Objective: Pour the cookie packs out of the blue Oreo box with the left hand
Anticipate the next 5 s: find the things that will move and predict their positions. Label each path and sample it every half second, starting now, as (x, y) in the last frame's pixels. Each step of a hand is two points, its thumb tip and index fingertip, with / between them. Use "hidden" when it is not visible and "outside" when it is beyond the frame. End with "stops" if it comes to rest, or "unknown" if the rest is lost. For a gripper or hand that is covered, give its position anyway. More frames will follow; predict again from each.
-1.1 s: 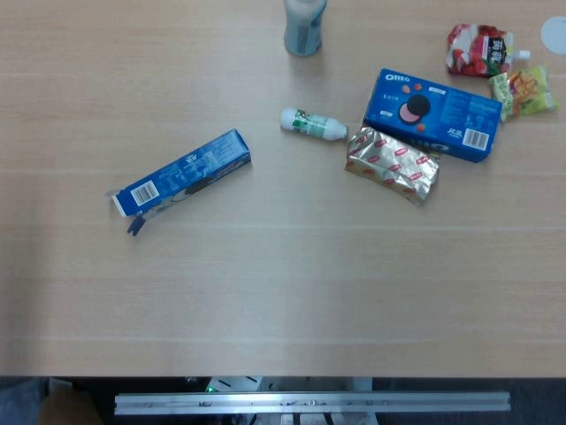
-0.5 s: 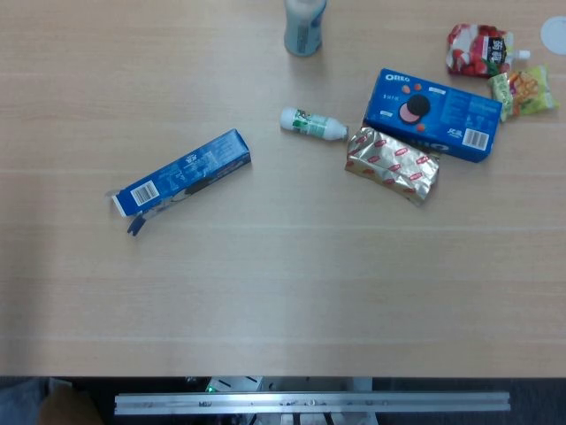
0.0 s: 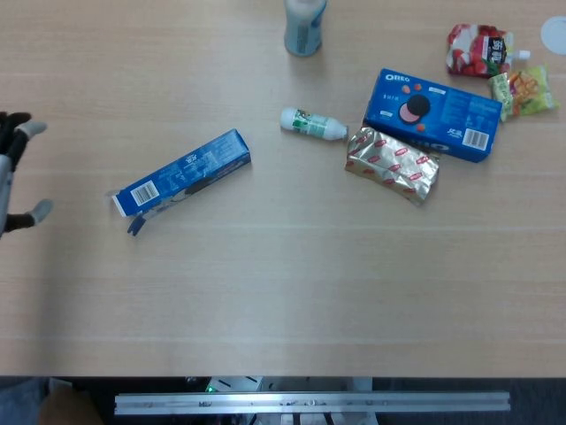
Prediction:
long blue Oreo box with open flaps: (184, 175) (184, 175) (184, 175) (184, 175) (194, 173) (210, 170) (248, 154) (275, 145) (280, 143) (286, 140) (291, 134)
blue cookie pack with white lettering: hidden hidden hidden hidden hidden hidden hidden hidden (224, 205) (205, 228) (205, 228)
five-fingered robot hand: (50, 205)/(44, 126) (157, 207)/(162, 126) (190, 216)/(214, 132) (195, 202)/(212, 127) (203, 193)/(214, 130) (224, 187)/(229, 140) (259, 172)/(260, 127) (285, 161)/(278, 112) (293, 155)/(281, 106) (298, 156)/(293, 106) (305, 153)/(306, 104)

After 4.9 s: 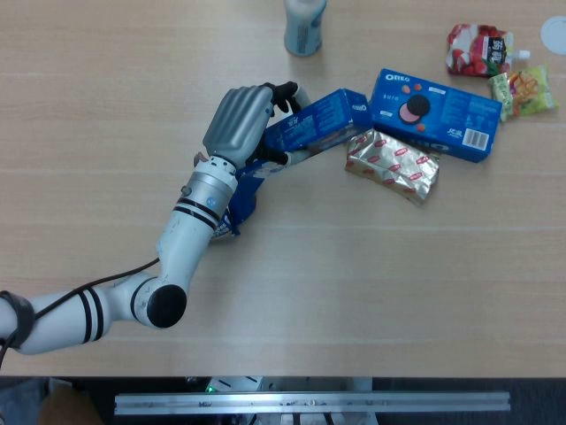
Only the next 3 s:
long blue Oreo box with open flaps: (294, 135) (279, 133) (244, 141) (222, 141) (219, 128) (221, 120) (221, 120)
dark blue cookie pack: (243, 194) (229, 184) (225, 180) stops
five-fingered robot hand: (309, 153)/(308, 104) (290, 154)/(298, 107) (252, 162)/(271, 122) (230, 163)/(252, 126) (221, 156)/(246, 102) (165, 166)/(183, 84) (92, 182)/(91, 94)

